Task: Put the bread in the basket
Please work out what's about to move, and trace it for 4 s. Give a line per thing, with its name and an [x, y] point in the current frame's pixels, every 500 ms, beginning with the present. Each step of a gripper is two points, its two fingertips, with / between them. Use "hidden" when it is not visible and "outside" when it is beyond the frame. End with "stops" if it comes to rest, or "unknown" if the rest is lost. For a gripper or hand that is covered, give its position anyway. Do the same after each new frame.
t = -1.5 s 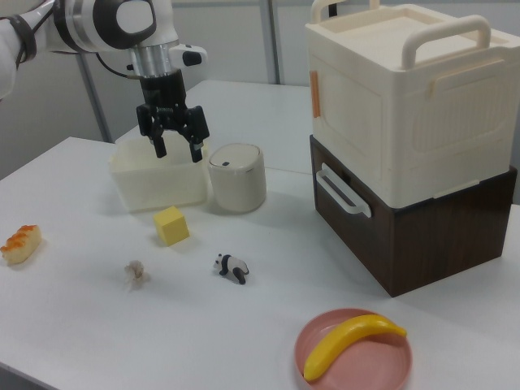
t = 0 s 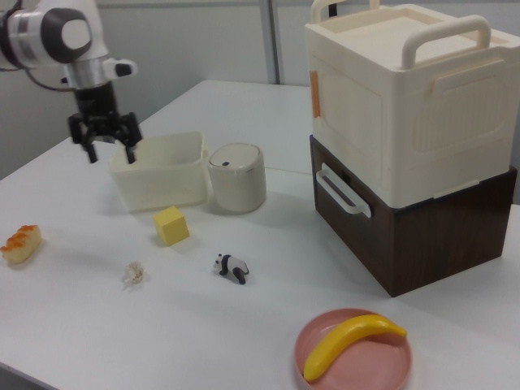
toy bread: [21, 245] [21, 245] [21, 245] [21, 245] [24, 240] [31, 226] [42, 202] [98, 186] [151, 171]
gripper: [133, 162]/[98, 162] [63, 188]/[29, 190] [33, 219]/[1, 221] [24, 241]/outside [22, 242]/[13, 243] [25, 232]/[22, 232] [36, 206]/[34, 206] [88, 152]/[86, 152] [141, 139]/[123, 134]

